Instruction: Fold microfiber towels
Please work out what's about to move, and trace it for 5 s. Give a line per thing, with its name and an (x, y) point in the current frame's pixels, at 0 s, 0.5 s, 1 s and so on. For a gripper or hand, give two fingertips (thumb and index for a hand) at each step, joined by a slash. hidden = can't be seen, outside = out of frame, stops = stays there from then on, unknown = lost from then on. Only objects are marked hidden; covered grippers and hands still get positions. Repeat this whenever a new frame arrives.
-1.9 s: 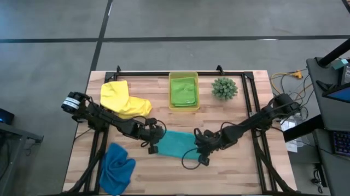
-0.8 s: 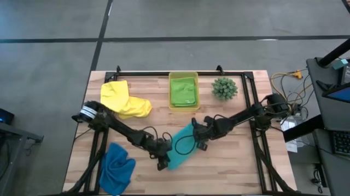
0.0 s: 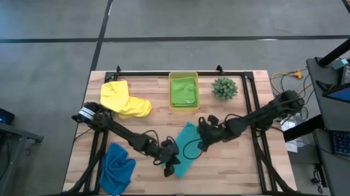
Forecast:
robot's left gripper: (180, 162)/(180, 162) (186, 133)/(186, 133) (184, 132)/(184, 132) (179, 133)/(179, 133) (181, 129)/(181, 129) (161, 152)/(161, 152) (159, 158)/(159, 158) (172, 172)/(172, 173) (175, 169)/(171, 175) (177, 166)/(172, 171) (177, 167)/(172, 172)
robot's right gripper: (197, 133)/(197, 133) (184, 149)/(184, 149) (183, 164)/(183, 164) (196, 162)/(196, 162) (200, 152)/(200, 152) (213, 158)/(213, 158) (215, 163)/(215, 163) stops

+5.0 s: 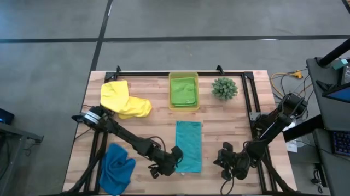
teal microfiber towel: (188, 146) (188, 146) (188, 146) (188, 148) (188, 148) (188, 148) (188, 149) (190, 151) (191, 158) stops
robot's left gripper: (177, 167)/(172, 172) (181, 167)/(176, 172) (178, 166)/(175, 170) (175, 169)/(174, 169) (175, 169)/(174, 169) (175, 169)/(174, 169) (175, 169)/(174, 169) (175, 169)/(175, 169) (176, 178)/(176, 178) (177, 179)/(177, 179) (179, 171)/(179, 171)
robot's right gripper: (213, 163)/(213, 163) (213, 163)/(213, 163) (213, 163)/(213, 163) (210, 165)/(210, 165) (204, 175)/(202, 169) (199, 177)/(196, 170) (201, 177)/(198, 171) (199, 173)/(199, 173) (204, 182)/(204, 182) (206, 181)/(206, 181) (205, 168)/(205, 168)

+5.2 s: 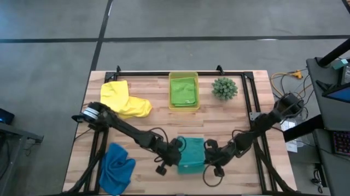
teal microfiber towel: (191, 156) (190, 149) (190, 144) (189, 139) (189, 134) stops
robot's left gripper: (178, 165)/(178, 165) (180, 147)/(180, 147) (180, 136)/(180, 136) (179, 129)/(179, 129) (179, 126)/(179, 126) (179, 118)/(179, 122) (183, 128)/(183, 132) (182, 129)/(182, 133) (185, 128)/(185, 128) stops
robot's right gripper: (204, 164)/(204, 164) (203, 155)/(203, 155) (203, 142)/(203, 142) (200, 131)/(200, 131) (201, 128)/(201, 128) (199, 125)/(201, 122) (194, 139)/(196, 131) (193, 140)/(196, 129) (196, 148)/(195, 136) (198, 151)/(197, 139) (199, 149)/(198, 138)

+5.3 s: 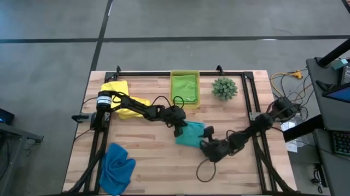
robot's right gripper: (201, 146)/(199, 135) (201, 146)/(200, 137) (200, 147)/(198, 139) (199, 147)/(198, 142) (200, 154)/(200, 152) (197, 153)/(197, 152) (196, 158)/(196, 155) (196, 157)/(196, 151) (198, 153)/(198, 147) (191, 151)/(190, 145) (188, 149)/(187, 143)

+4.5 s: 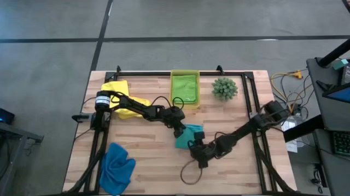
teal microfiber towel: (189, 137) (188, 137) (188, 137) (190, 136) (191, 136) (191, 135) (189, 133) (187, 130) (186, 130) (185, 130) (185, 133)
robot's left gripper: (182, 131)/(182, 131) (182, 131)/(182, 131) (182, 131)/(182, 131) (182, 131)/(182, 131) (182, 131)/(182, 131) (186, 127)/(186, 127) (185, 123)/(185, 124) (184, 129)/(182, 138) (180, 129)/(180, 137) (180, 134)/(180, 134) (179, 137)/(179, 137)
robot's right gripper: (191, 151)/(190, 145) (188, 149)/(187, 143) (190, 152)/(189, 146) (196, 151)/(196, 145) (195, 148)/(194, 144) (193, 145)/(193, 145) (190, 140)/(190, 140) (189, 135)/(189, 135) (188, 134)/(188, 134) (187, 134)/(187, 134) (183, 136)/(183, 130)

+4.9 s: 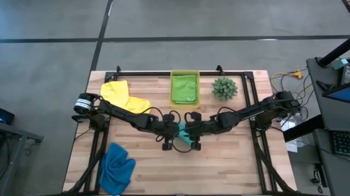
teal microfiber towel: (185, 133) (185, 133) (186, 132) (186, 130) (185, 128) (182, 110) (182, 93) (183, 80) (183, 74) (184, 70) (185, 71)
hand on the left: outside outside outside outside outside outside outside (152, 193)/(154, 185) (153, 189)/(156, 180) (155, 183)/(158, 174) (155, 186)/(159, 176)
robot's left gripper: (179, 136)/(179, 136) (180, 134)/(180, 134) (184, 133)/(184, 133) (184, 134)/(184, 134) (179, 131)/(179, 131) (173, 104)/(173, 104) (172, 86)/(172, 86) (173, 73)/(173, 73) (177, 56)/(177, 56) (176, 52)/(176, 52) (174, 64)/(174, 64)
robot's right gripper: (184, 135)/(184, 131) (182, 138)/(183, 130) (190, 132)/(191, 125) (197, 130)/(197, 127) (194, 127)/(194, 127) (193, 103)/(193, 103) (194, 89)/(194, 89) (192, 77)/(192, 77) (195, 60)/(195, 60) (193, 64)/(193, 64) (195, 69)/(195, 69)

